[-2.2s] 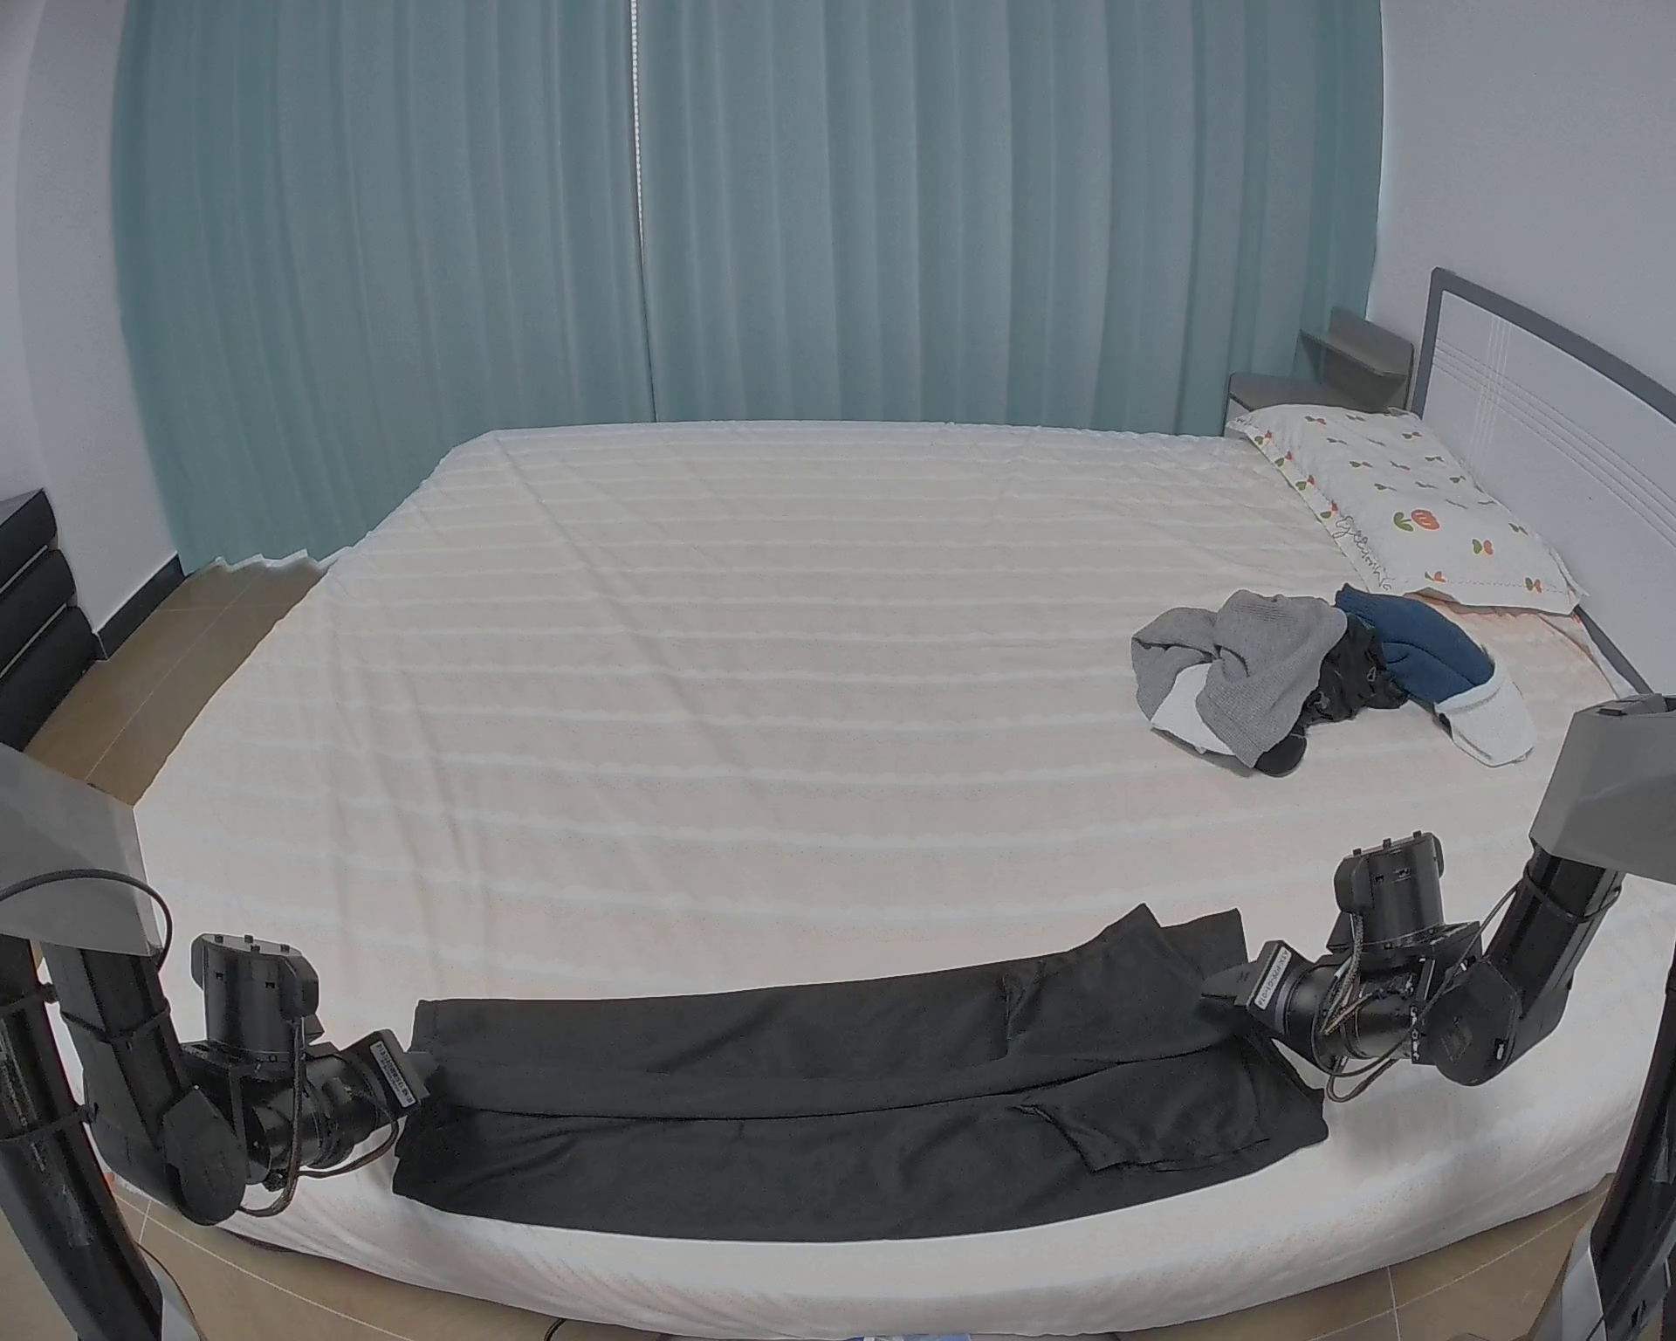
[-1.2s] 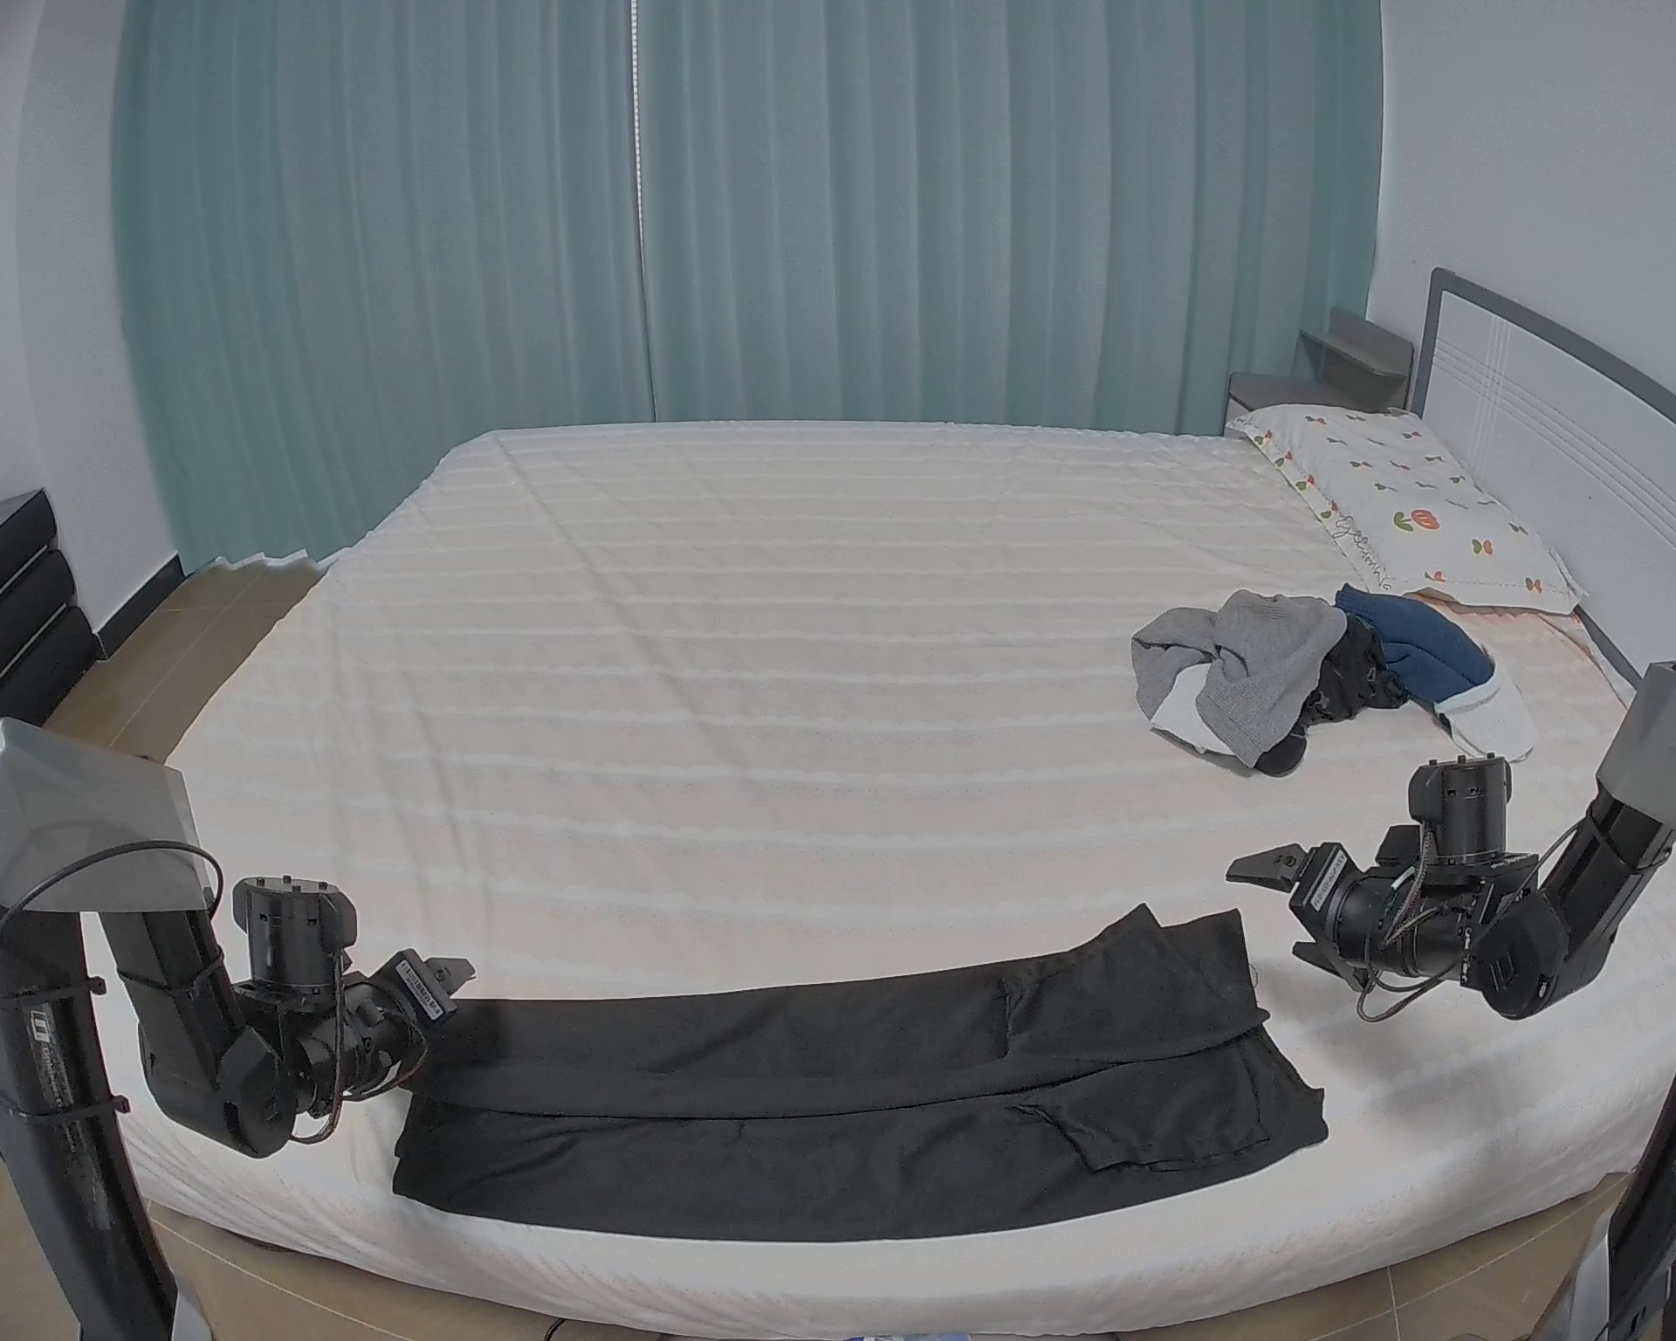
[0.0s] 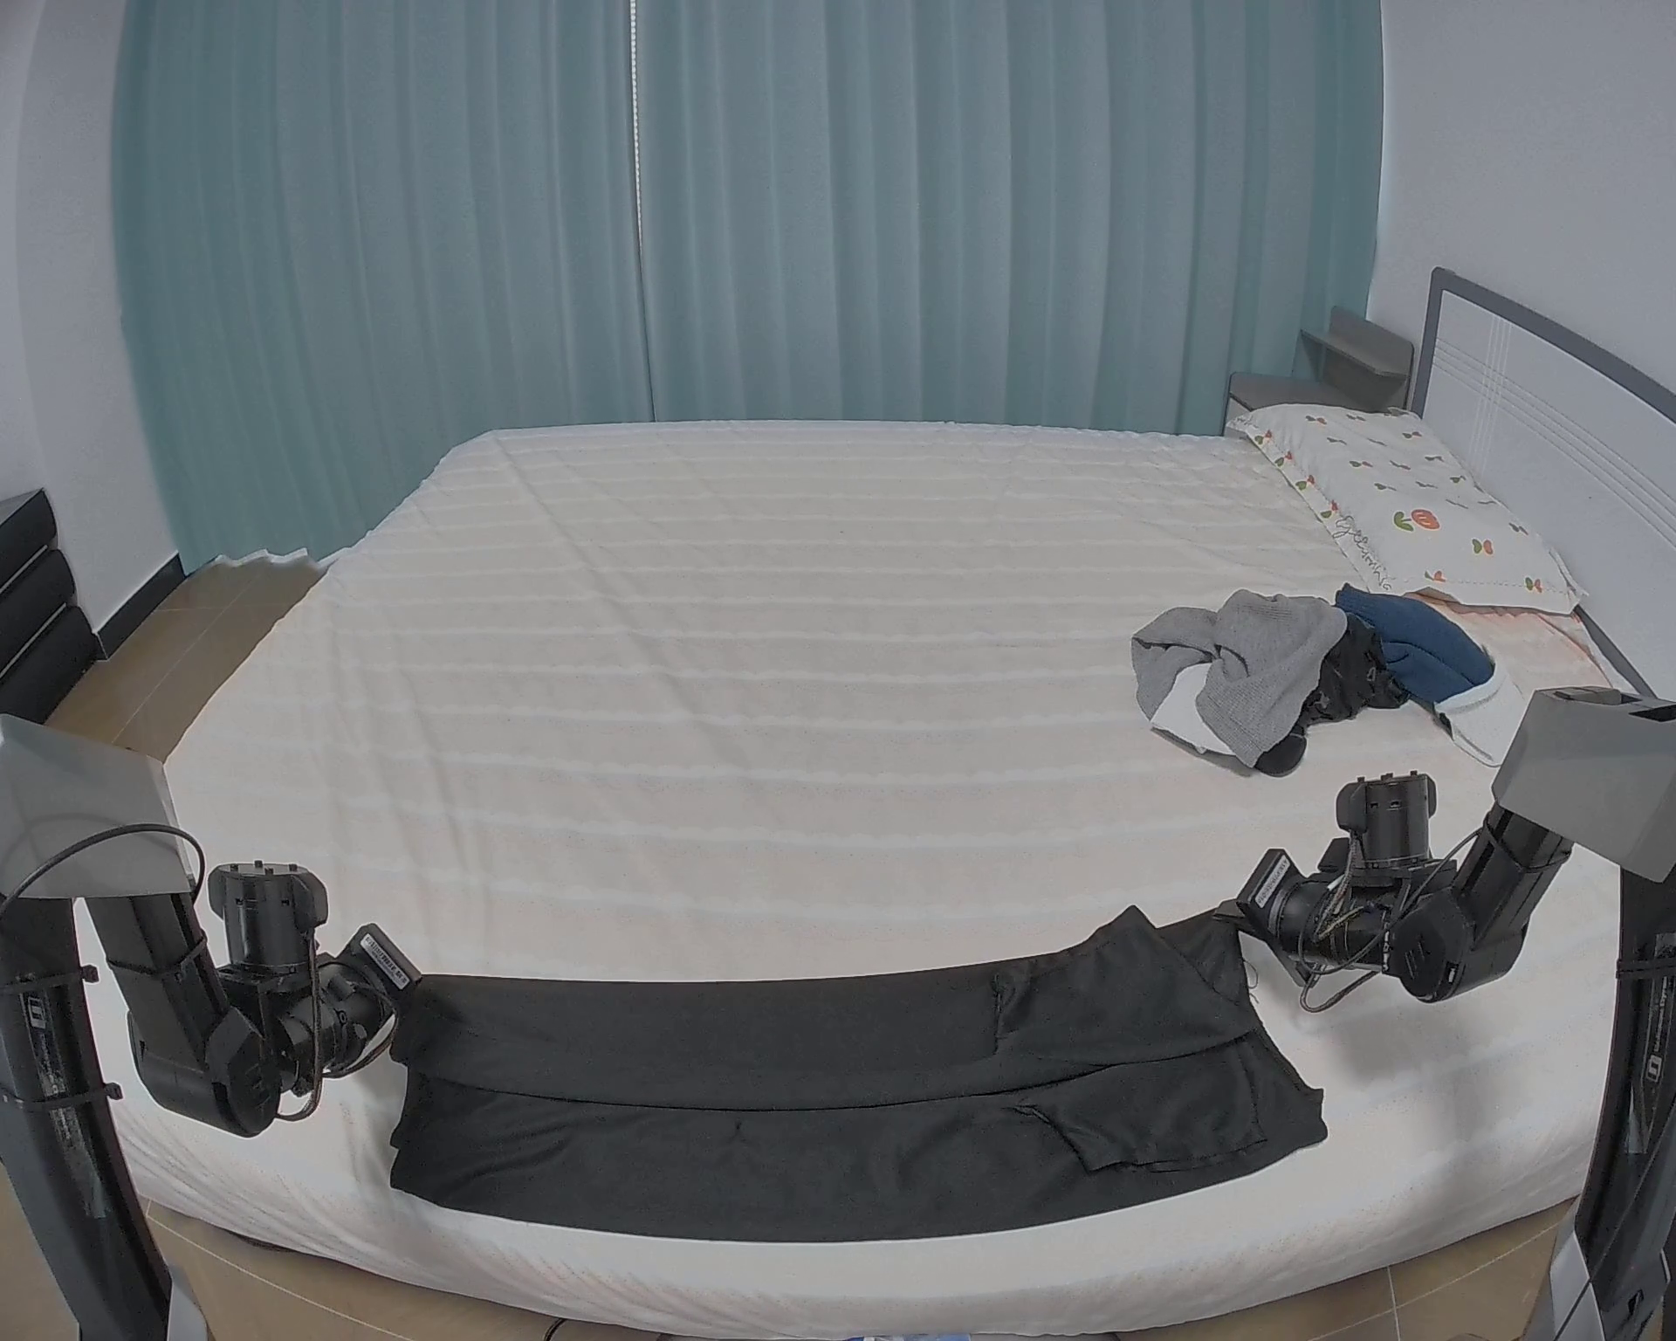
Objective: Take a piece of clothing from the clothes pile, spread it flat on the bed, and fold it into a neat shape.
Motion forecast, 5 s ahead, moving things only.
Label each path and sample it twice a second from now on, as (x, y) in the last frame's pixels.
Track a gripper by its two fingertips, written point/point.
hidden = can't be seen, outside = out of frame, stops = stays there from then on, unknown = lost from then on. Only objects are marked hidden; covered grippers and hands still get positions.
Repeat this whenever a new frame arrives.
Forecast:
black trousers: (885, 1087) (890, 1084) (890, 1086) (890, 1087) (890, 1087) (890, 1087) (889, 1076) (886, 1045) (885, 1028) stops
robot's left gripper: (399, 978)/(402, 974) (405, 995)/(412, 987) (375, 1027)/(437, 952) (374, 1022)/(433, 943) (374, 1022)/(432, 943) (372, 1025)/(431, 947) (363, 1024)/(425, 947) (392, 1054)/(455, 980) (410, 1059)/(484, 1005) (441, 1060)/(447, 1055) (406, 1052)/(410, 1048)
robot's right gripper: (1226, 898)/(1229, 902) (1233, 886)/(1238, 893) (1207, 854)/(1265, 917) (1143, 920)/(1214, 954) (1186, 966)/(1190, 968) (1208, 974)/(1214, 977) (1206, 907)/(1262, 966) (1237, 876)/(1282, 947) stops

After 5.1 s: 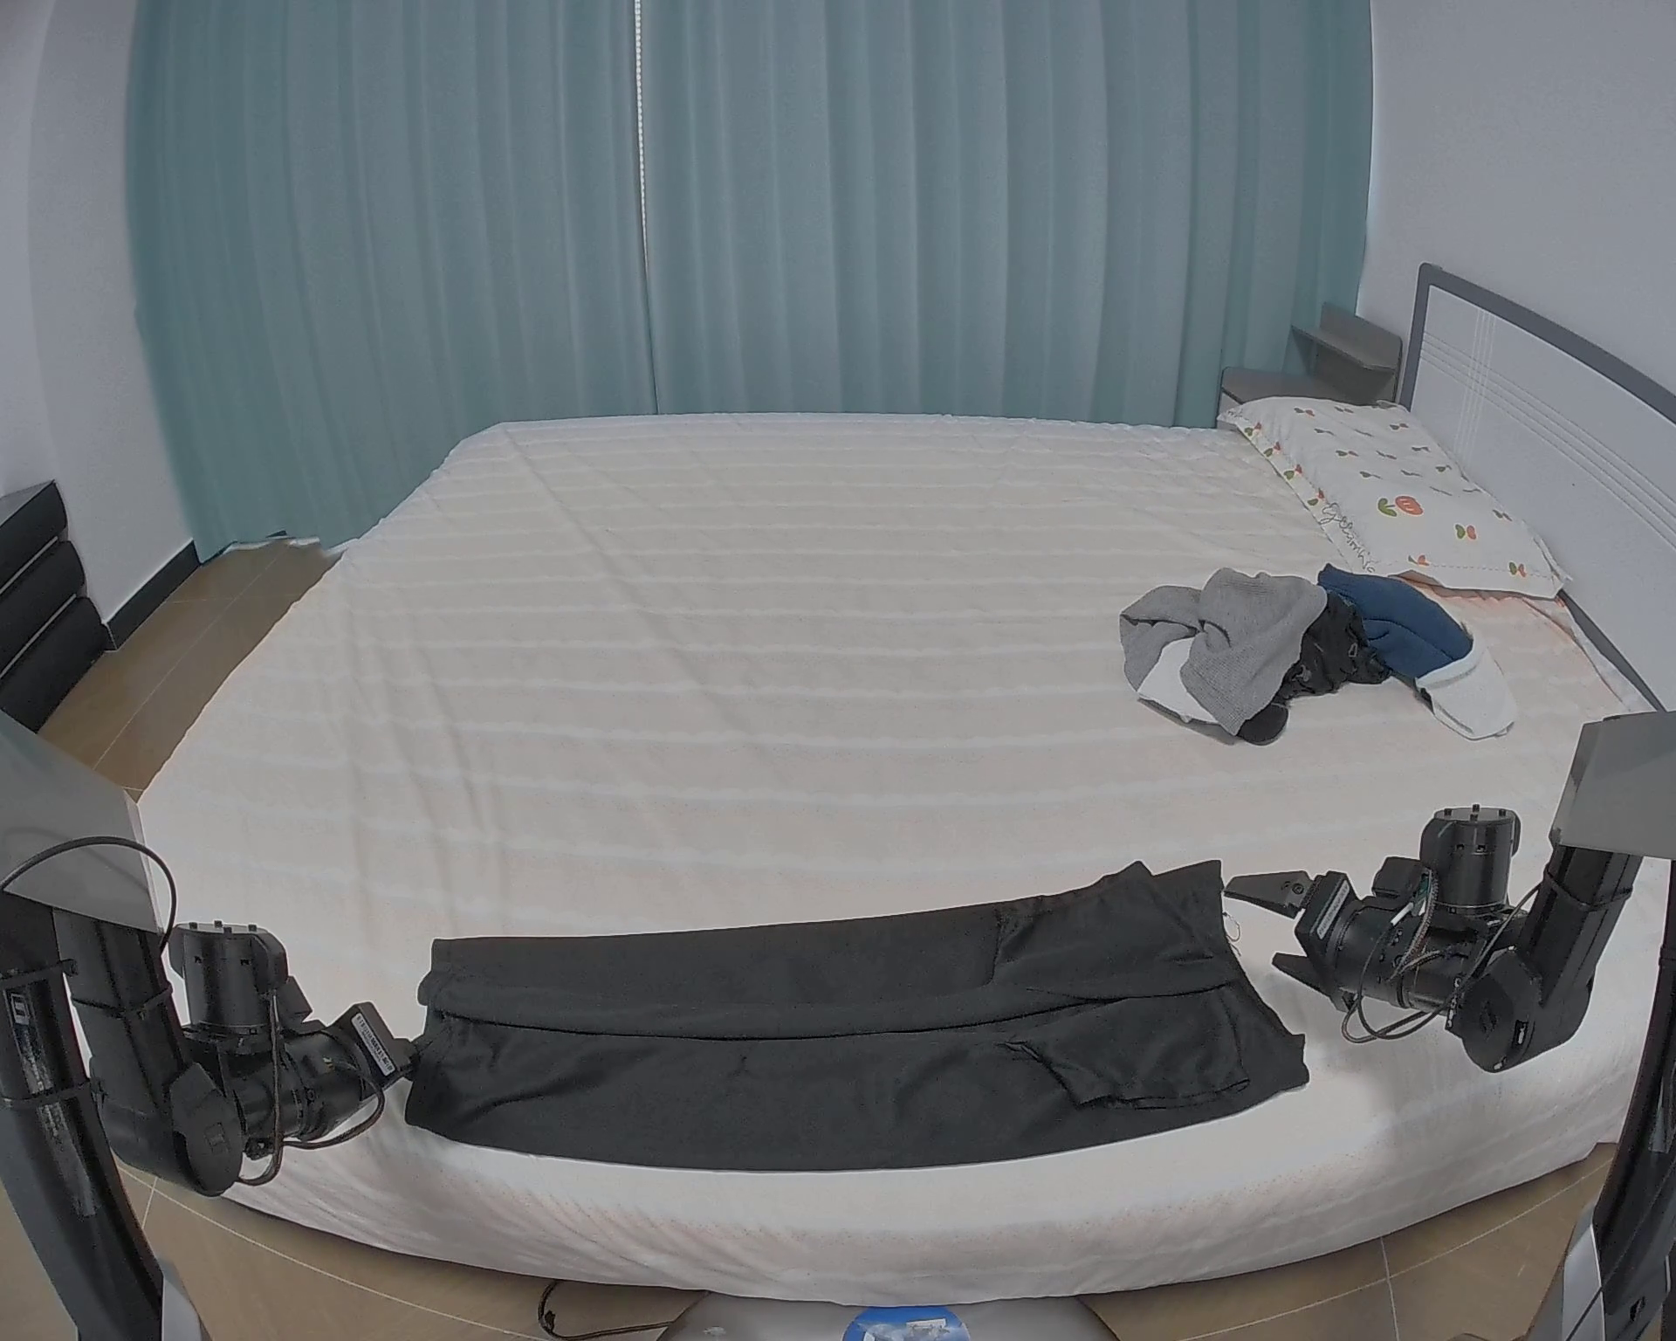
black trousers: (883, 1027) (883, 1027) (883, 1027) (883, 1027) (883, 1027) (883, 1027) (883, 1027) (881, 1027) (880, 1008) (866, 993) (843, 990)
robot's left gripper: (405, 1052)/(409, 1049) (389, 1063)/(409, 1048) (358, 1032)/(430, 970) (399, 1011)/(483, 966) (422, 1023)/(512, 991) (422, 1029)/(513, 999) (463, 1020)/(474, 1017) (455, 1012)/(462, 1010) (456, 1005)/(464, 1003) (476, 982)/(483, 979) (483, 937)/(491, 933)
robot's right gripper: (1234, 876)/(1279, 947) (1235, 876)/(1280, 947) (1239, 872)/(1275, 951) (1237, 882)/(1271, 961) (1234, 884)/(1265, 966) (1233, 886)/(1265, 968) (1232, 887)/(1264, 969) (1234, 883)/(1265, 966) (1267, 851)/(1293, 936) stops

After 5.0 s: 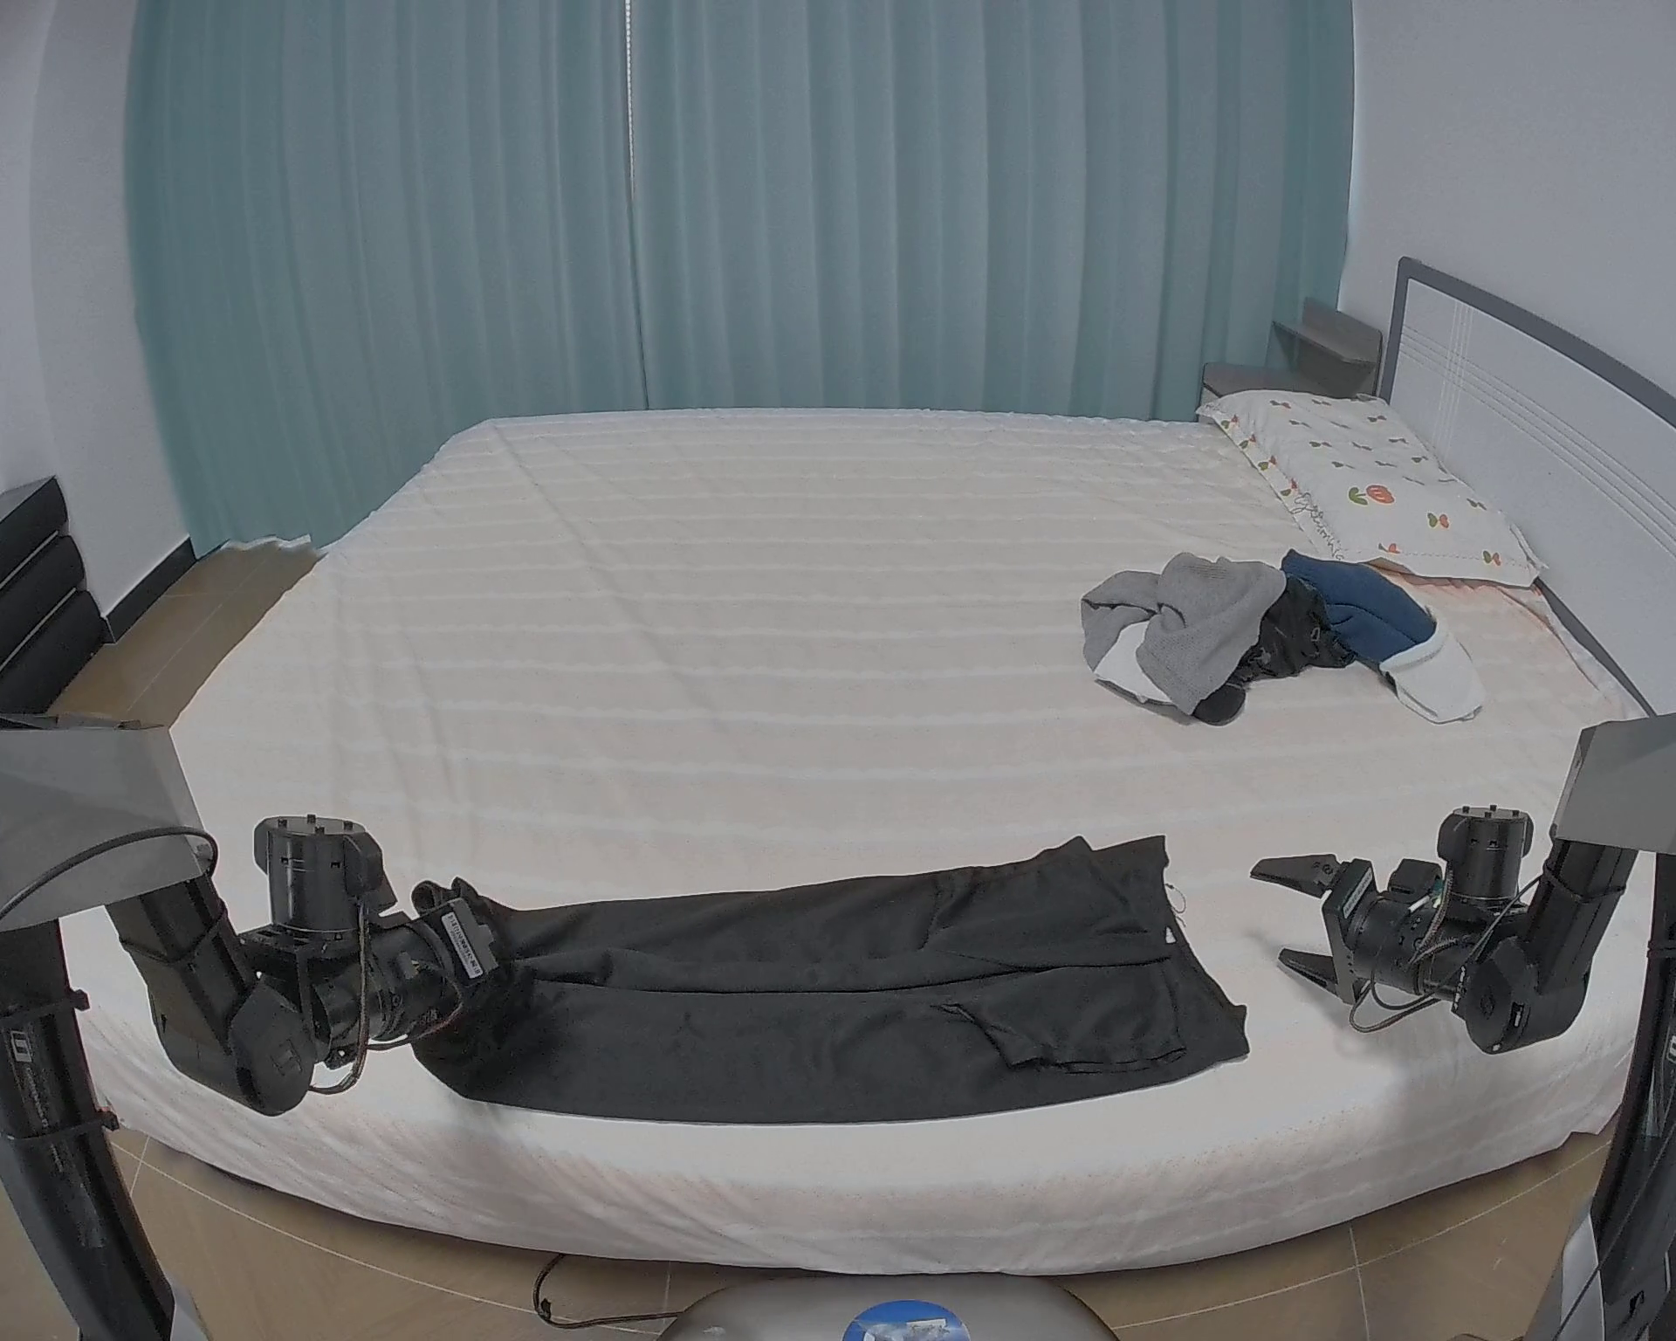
black trousers: (843, 990) (783, 985) (723, 983) (663, 982) (662, 999) (665, 996) (666, 977) (690, 962) (770, 964) (866, 970) (901, 976)
robot's left gripper: (483, 937)/(491, 933) (549, 884)/(558, 880) (655, 849)/(665, 846) (765, 882)/(776, 879) (732, 915)/(859, 869) (649, 966)/(773, 901) (591, 1010)/(687, 920) (557, 995)/(635, 896) (536, 985)/(605, 886) (555, 977)/(615, 874) (568, 994)/(632, 895)
robot's right gripper: (1263, 860)/(1289, 942) (1262, 863)/(1288, 945) (1261, 864)/(1288, 947) (1261, 866)/(1287, 948) (1260, 867)/(1287, 949) (1260, 868)/(1286, 950) (1259, 868)/(1286, 950) (1237, 865)/(1267, 946) (1197, 865)/(1234, 941) (1131, 897)/(1183, 960) (1082, 942)/(1156, 981)

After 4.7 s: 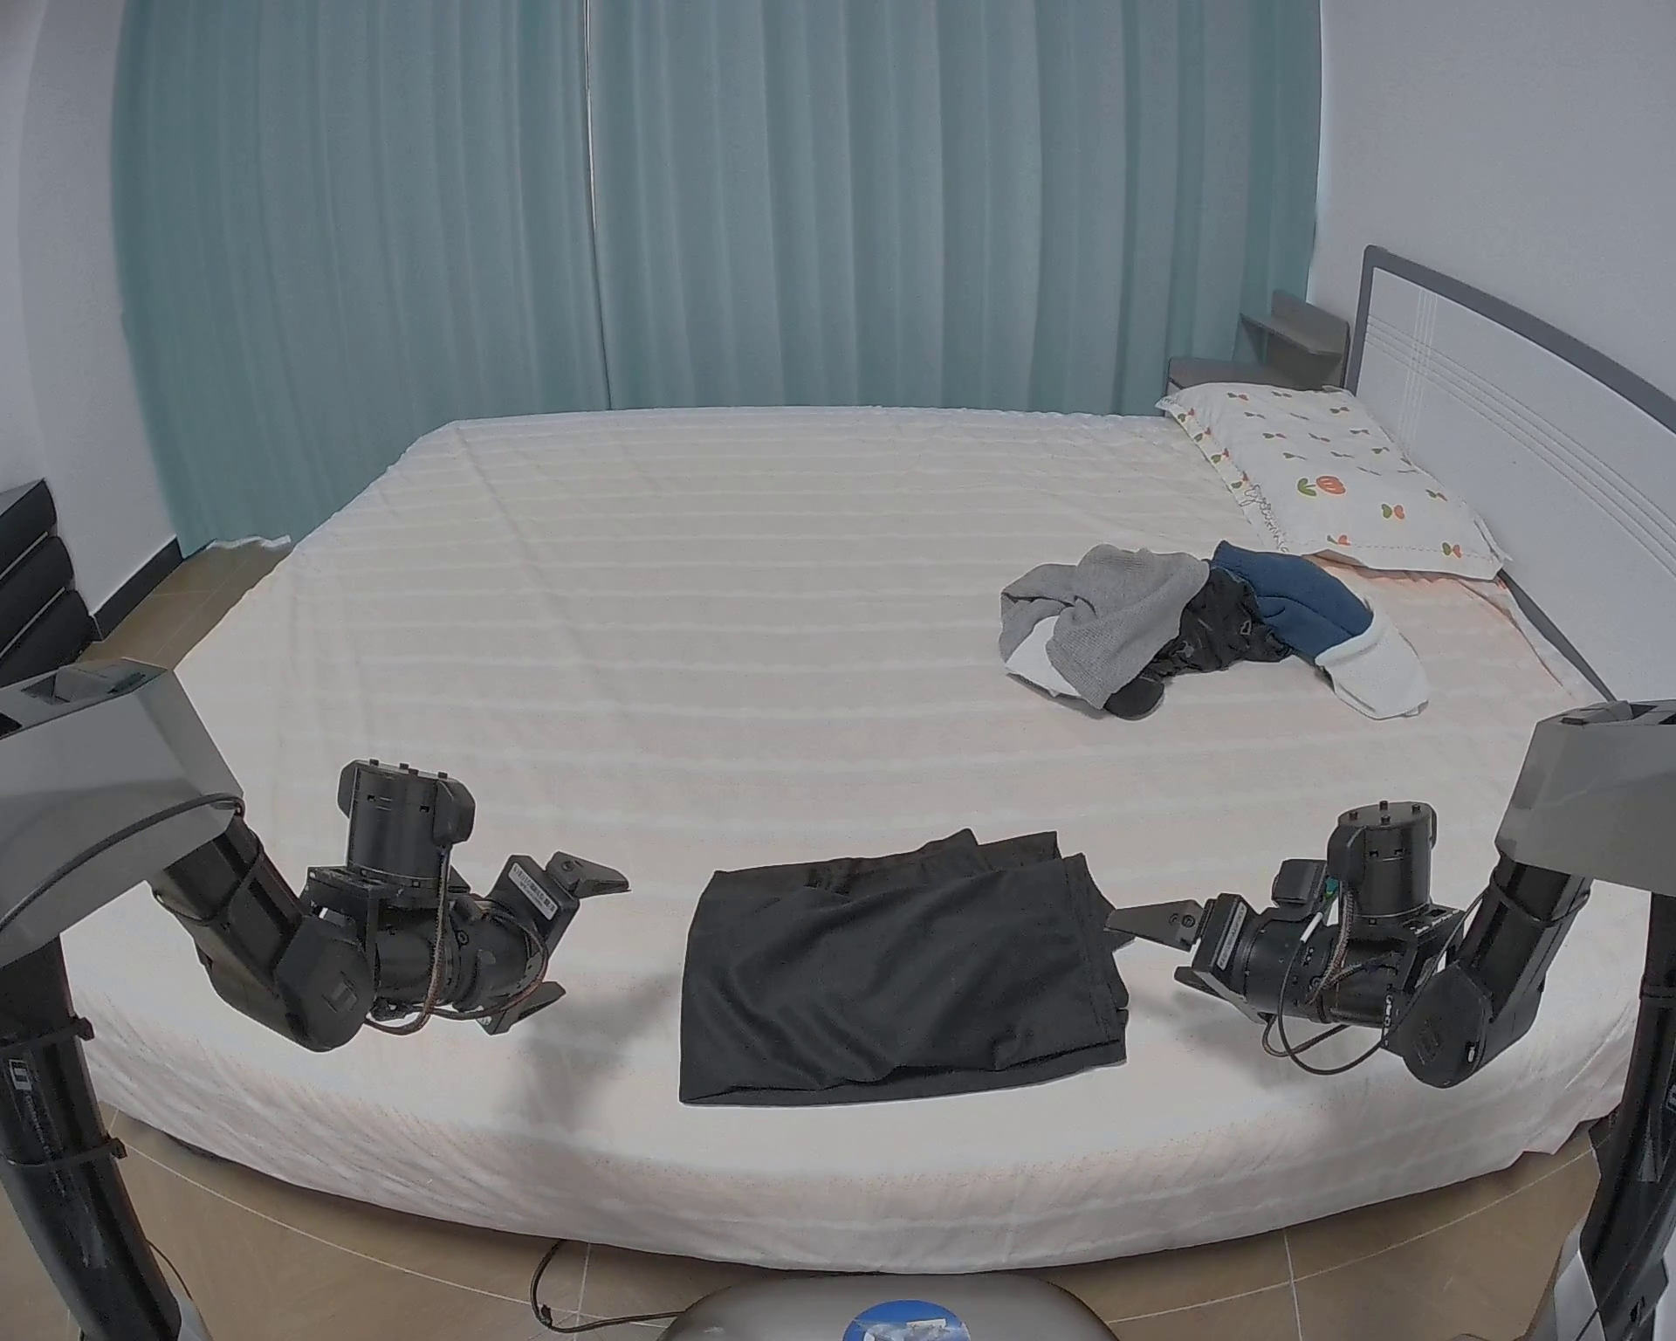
black trousers: (901, 972) (901, 980) (901, 980) (906, 987) (910, 995) (914, 1001) stops
robot's left gripper: (562, 988)/(624, 887) (569, 994)/(632, 895) (573, 993)/(636, 893) (571, 993)/(634, 894) (571, 994)/(634, 895) (572, 993)/(635, 894) (601, 980)/(671, 885) (643, 960)/(722, 878) (646, 969)/(726, 889) (647, 971)/(728, 893) (662, 964)/(747, 890)
robot's right gripper: (1118, 908)/(1183, 959) (1062, 964)/(1139, 1000) (1083, 983)/(1100, 989) (1122, 1004)/(1127, 1005) (1109, 987)/(1178, 1001) (1111, 946)/(1190, 976) (1091, 897)/(1164, 944) (1059, 876)/(1126, 919) (1098, 882)/(1102, 884) (1111, 849)/(1115, 852) (1109, 854)/(1112, 856)

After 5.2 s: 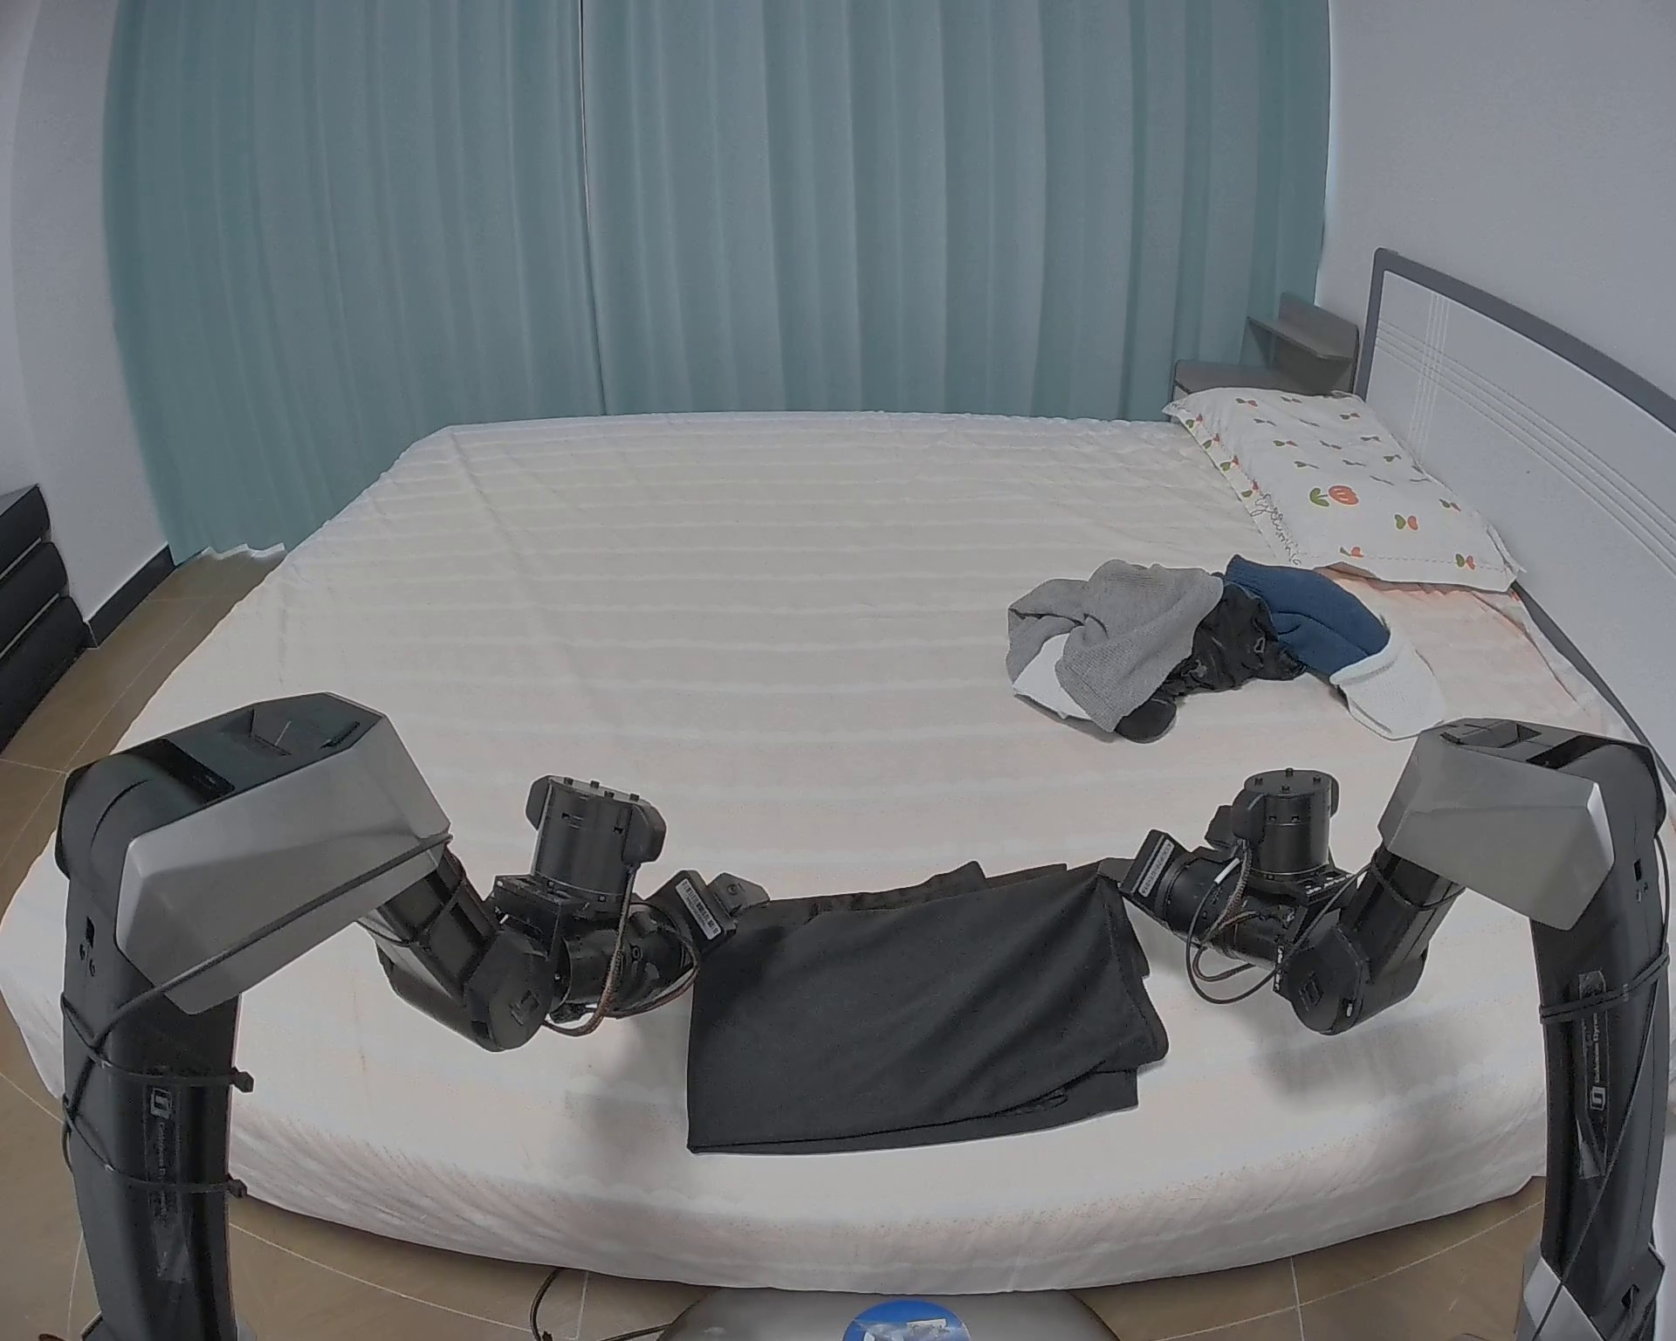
black trousers: (919, 1008) (919, 1008) (919, 1006) (919, 1008) (919, 1008) (920, 1009) (921, 1011) (922, 1011) (922, 994) (912, 980) (896, 975)
robot's left gripper: (673, 970)/(761, 901) (703, 937)/(708, 933) (690, 937)/(695, 933) (678, 948)/(699, 931) (633, 974)/(714, 894) (595, 986)/(671, 903) (592, 978)/(669, 895) (593, 979)/(670, 896) (609, 984)/(687, 902) (630, 959)/(709, 877) (630, 967)/(718, 897)
robot's right gripper: (1108, 854)/(1112, 857) (1109, 851)/(1112, 853) (1106, 844)/(1110, 847) (1088, 847)/(1115, 867) (1103, 892)/(1170, 942) (1095, 985)/(1164, 1022) (1145, 1038)/(1151, 1040) (1118, 1021)/(1185, 1041) (1147, 939)/(1226, 977) stops

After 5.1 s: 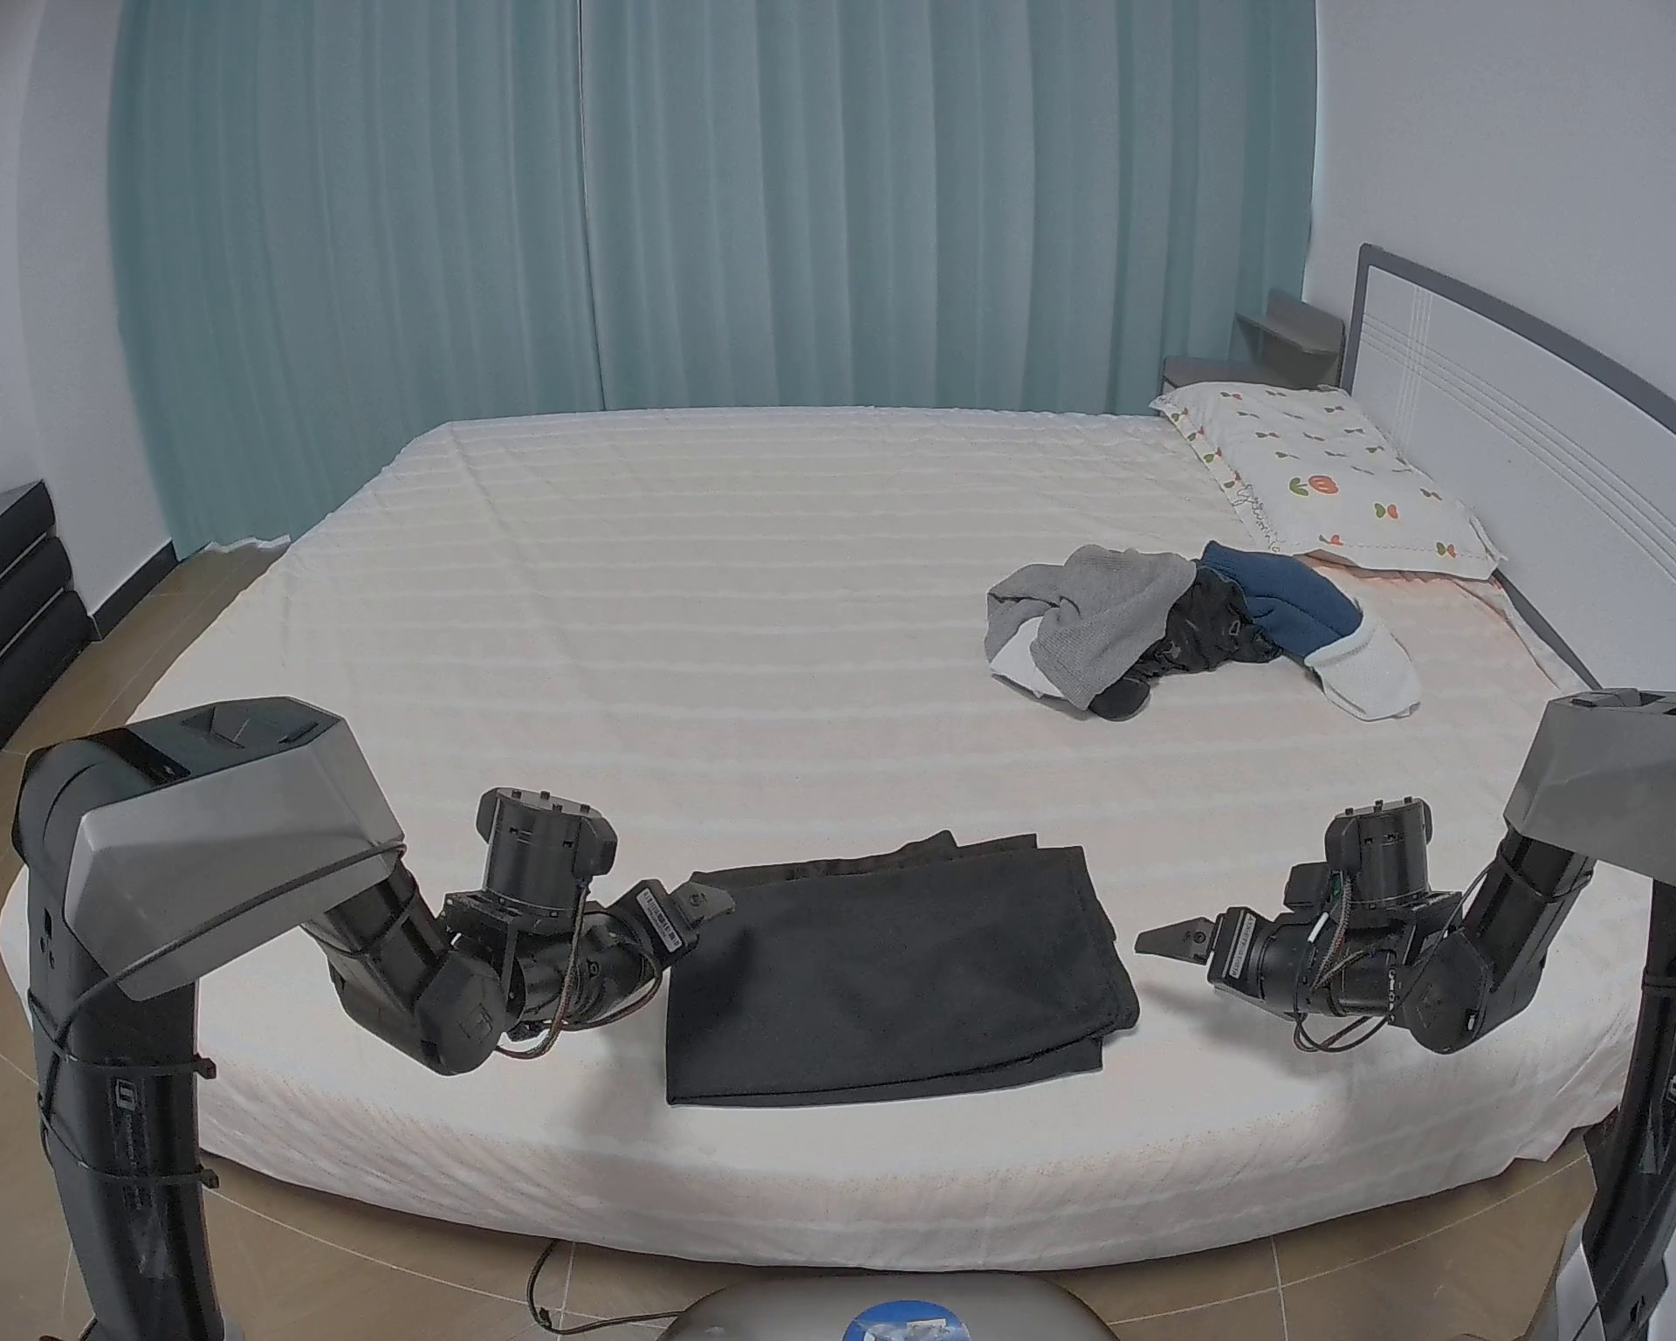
robot's left gripper: (637, 974)/(727, 909) (648, 988)/(742, 933) (665, 1001)/(758, 956) (696, 976)/(703, 973) (695, 974)/(701, 970) (687, 968)/(693, 964) (674, 959)/(681, 955) (667, 957)/(673, 953) (666, 962)/(672, 958) (670, 978)/(680, 972) (643, 984)/(733, 919)
robot's right gripper: (1143, 930)/(1220, 970) (1141, 908)/(1211, 960) (1140, 905)/(1209, 958) (1140, 904)/(1210, 957) (1143, 896)/(1210, 952) (1138, 896)/(1206, 951) (1123, 900)/(1191, 959) (1114, 902)/(1183, 962) stops

